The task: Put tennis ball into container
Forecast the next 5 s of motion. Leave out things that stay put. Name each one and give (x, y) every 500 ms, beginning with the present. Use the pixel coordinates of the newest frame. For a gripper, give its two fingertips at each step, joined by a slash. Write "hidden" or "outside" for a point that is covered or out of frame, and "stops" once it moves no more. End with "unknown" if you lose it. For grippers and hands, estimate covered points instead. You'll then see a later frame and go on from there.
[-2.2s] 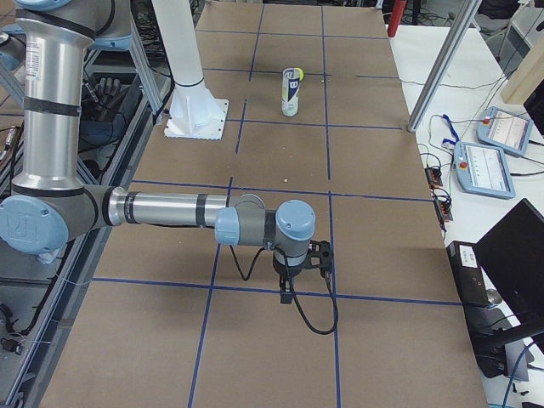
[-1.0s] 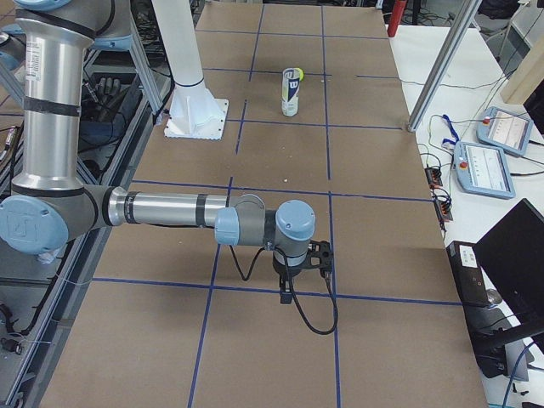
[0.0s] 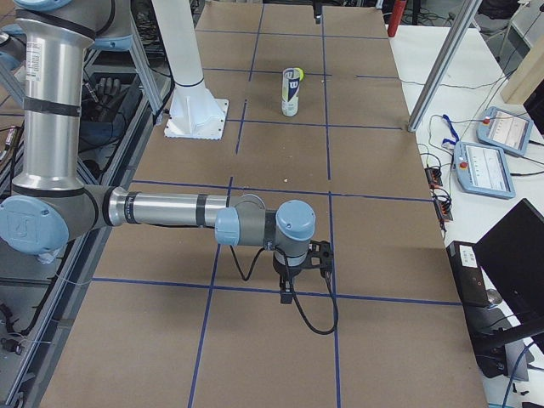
yellow tennis ball: (297, 75) (297, 75) (297, 75) (297, 75) (297, 75) (297, 75) (299, 68) (303, 54) (306, 39) (304, 40) (298, 46)
robot's left gripper: (315, 23)/(317, 29) (307, 49)/(308, 57) (303, 60)/(305, 68) (299, 68)/(300, 76) (296, 72)/(297, 80) (295, 74)/(296, 83) (295, 76)/(295, 82) (300, 60)/(301, 66) (306, 40)/(308, 46) (298, 41)/(301, 46) (291, 49)/(294, 54)

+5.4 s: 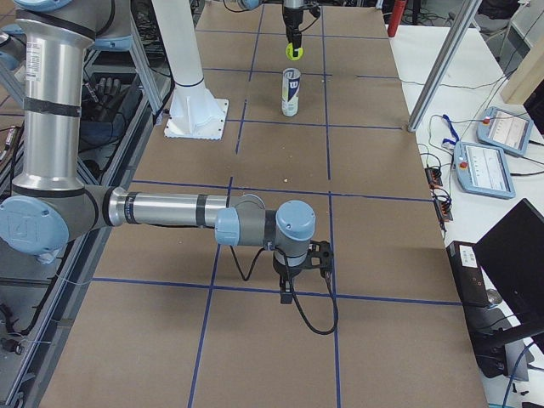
yellow tennis ball: (294, 52) (296, 60) (295, 65) (293, 71) (292, 77) stops
robot's left gripper: (291, 55)/(295, 60) (293, 62)/(297, 68) (289, 66)/(293, 73) (289, 67)/(293, 74) (288, 64)/(293, 73) (292, 53)/(295, 62) (316, 23)/(315, 32) outside/(320, 0) outside outside outside

